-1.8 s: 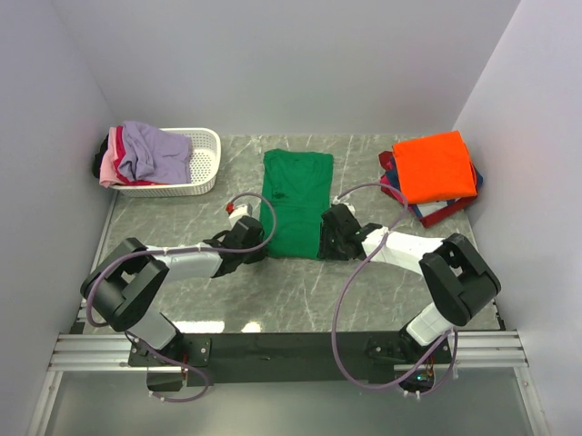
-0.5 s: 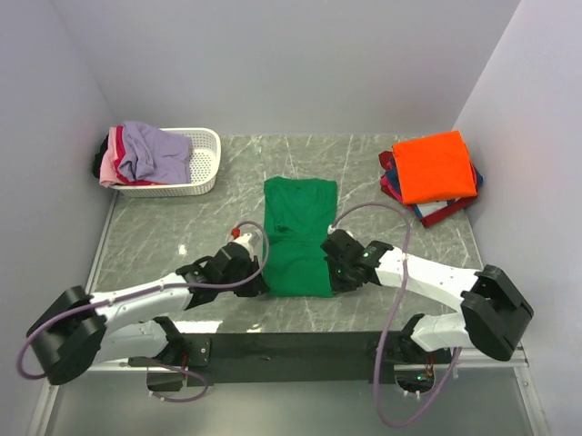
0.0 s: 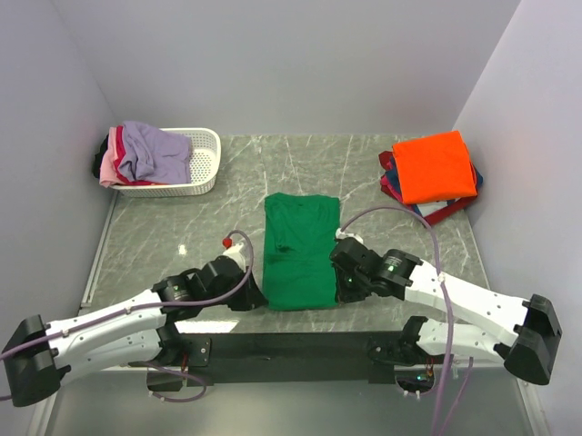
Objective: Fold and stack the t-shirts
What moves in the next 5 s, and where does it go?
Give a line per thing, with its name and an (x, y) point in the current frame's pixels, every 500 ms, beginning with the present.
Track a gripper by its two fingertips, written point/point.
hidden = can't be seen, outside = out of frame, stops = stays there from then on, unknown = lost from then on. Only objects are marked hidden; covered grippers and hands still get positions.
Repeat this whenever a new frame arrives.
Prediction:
robot's left gripper: (266, 301)/(267, 301) (267, 298)/(267, 298) (266, 293)/(267, 293) (268, 272)/(269, 272) (266, 249)/(267, 249) (266, 240)/(267, 240) (266, 236)/(267, 236) (252, 210)/(273, 209) (270, 224)/(289, 223) (275, 223)/(293, 223) (271, 218)/(291, 218)
robot's right gripper: (337, 299)/(337, 299) (341, 297)/(341, 297) (346, 285)/(346, 285) (345, 260)/(345, 260) (344, 241)/(344, 241) (338, 230)/(338, 230) (333, 225)/(333, 225) (330, 205)/(346, 204) (313, 225)/(323, 224) (316, 223)/(327, 223) (331, 222)/(349, 223)

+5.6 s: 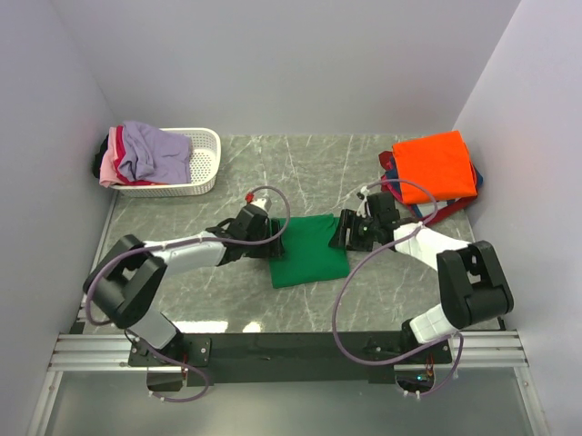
green t-shirt: (307, 252) (308, 251) (310, 249) (332, 226) (370, 185) (407, 160) (428, 158) (431, 162) stops
robot's left gripper: (263, 251)/(283, 251) (274, 250)/(291, 250) (280, 249)/(296, 250) (260, 252)/(280, 251) (243, 253)/(264, 252) (244, 254)/(265, 252) (246, 252)/(266, 250) (246, 252)/(266, 250) (245, 253)/(265, 251) (244, 246)/(265, 244) (235, 233)/(258, 231)
robot's right gripper: (330, 244)/(346, 247) (323, 244)/(338, 247) (308, 247)/(318, 248) (330, 240)/(330, 240) (365, 181)/(367, 181) (414, 137)/(416, 137) (434, 155)/(436, 155) (444, 159)/(446, 160) (434, 160)/(460, 163) (440, 143)/(470, 152) (384, 179)/(413, 185)

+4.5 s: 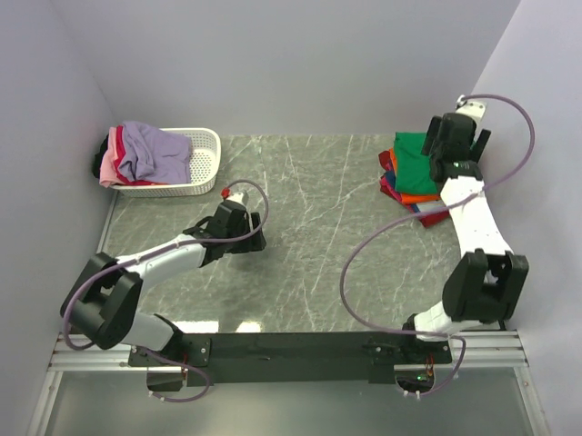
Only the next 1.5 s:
robot's left gripper: (243, 245)/(265, 243) (235, 233)/(257, 231) (233, 232)/(256, 230) (230, 231)/(252, 228)
robot's right gripper: (438, 145)/(468, 153) (379, 182)/(408, 188) (341, 226)/(367, 227) (338, 225)/(364, 225)

